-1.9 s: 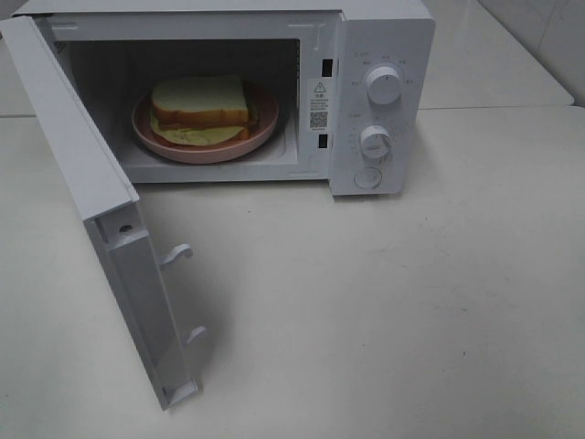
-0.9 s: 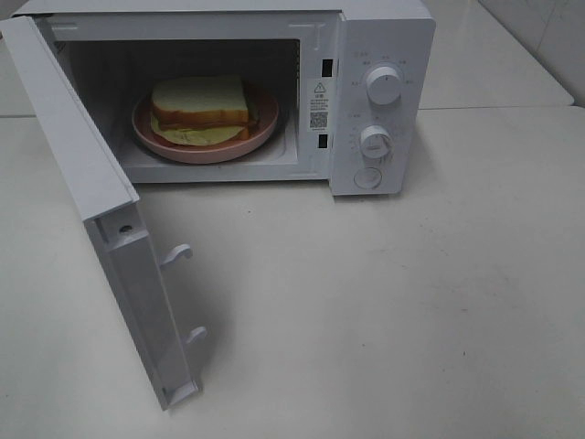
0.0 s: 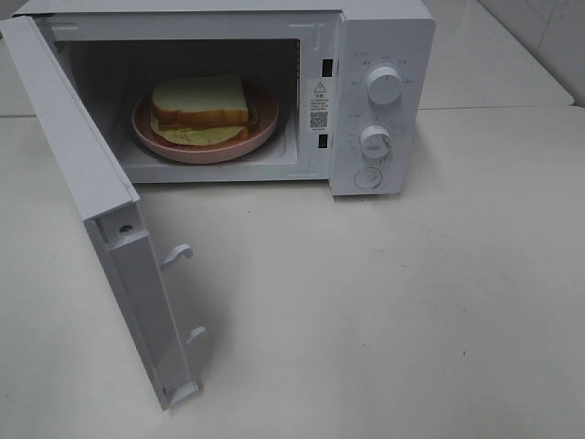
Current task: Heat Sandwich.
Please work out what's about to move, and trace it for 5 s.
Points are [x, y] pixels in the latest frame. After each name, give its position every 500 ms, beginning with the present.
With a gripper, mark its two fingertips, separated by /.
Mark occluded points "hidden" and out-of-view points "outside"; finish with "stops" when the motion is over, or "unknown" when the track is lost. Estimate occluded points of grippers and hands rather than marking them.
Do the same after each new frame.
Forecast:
microwave door: [96, 201] [96, 201] [96, 201] [96, 201] [96, 201] [96, 201] [96, 201] [98, 200] [111, 190] [167, 142] [184, 120]
left gripper: outside outside outside outside outside outside outside outside [58, 144]/[62, 151] [122, 121]/[126, 126] [184, 104]/[189, 110]

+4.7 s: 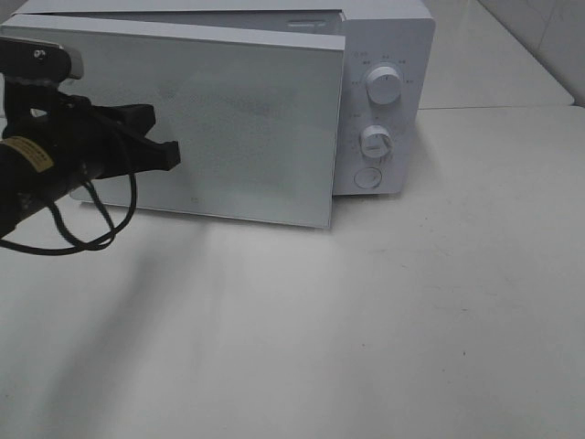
microwave door: [184, 124] [185, 117] [186, 110] stops
left gripper: [149, 111]/[154, 117] [207, 100]/[212, 105] [261, 91]/[266, 96] [280, 94]/[285, 98] [287, 152]/[293, 154] [277, 241]/[284, 239] [177, 277]/[186, 273] [45, 209]/[53, 203] outside outside outside

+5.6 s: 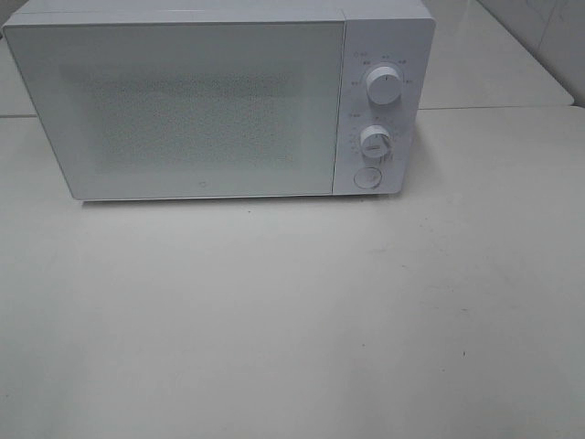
right gripper: outside outside outside outside outside outside outside [552, 110]/[561, 105] [529, 127]/[545, 126] [465, 152]/[494, 153] [409, 171]/[450, 173]

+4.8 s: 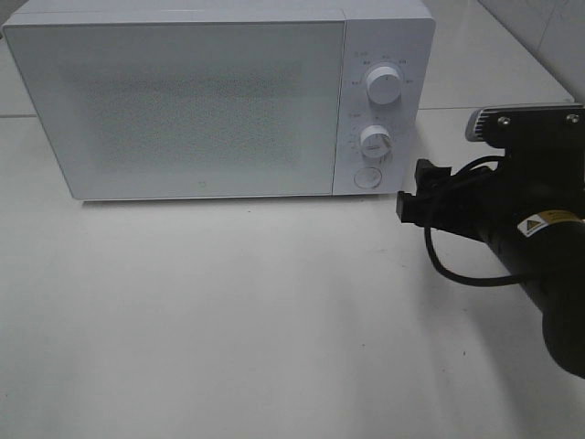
right gripper: [421, 167]/[459, 170] [391, 176]/[437, 177] [395, 171]/[441, 173] [368, 157]/[417, 158] [353, 146]/[404, 146] [348, 143]/[399, 144] [350, 142]/[395, 143] [359, 142]/[390, 143] [361, 140]/[388, 144] [362, 137]/[388, 147] [368, 131]/[382, 153]

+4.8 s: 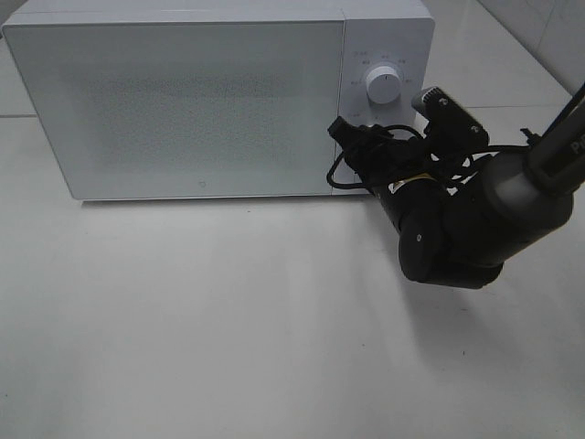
right gripper: [365, 133]/[385, 151] [374, 128]/[377, 155] [378, 129]/[371, 155] [381, 129]/[368, 155] [380, 124]/[368, 163] [371, 123]/[369, 174] [351, 133]/[372, 181] [331, 144]/[375, 187] [355, 168]/[380, 190] [392, 191]/[403, 198] [465, 207]/[474, 221]

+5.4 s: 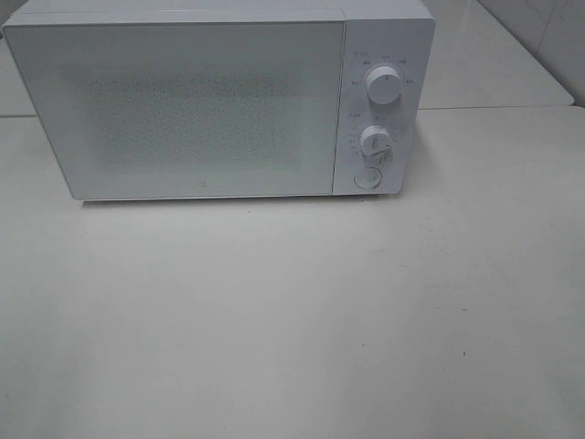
right gripper: outside outside outside outside outside outside [542, 80]/[548, 68] [521, 96]/[532, 87] [464, 125]/[489, 125] [413, 155]/[450, 158] [375, 182]/[420, 184]

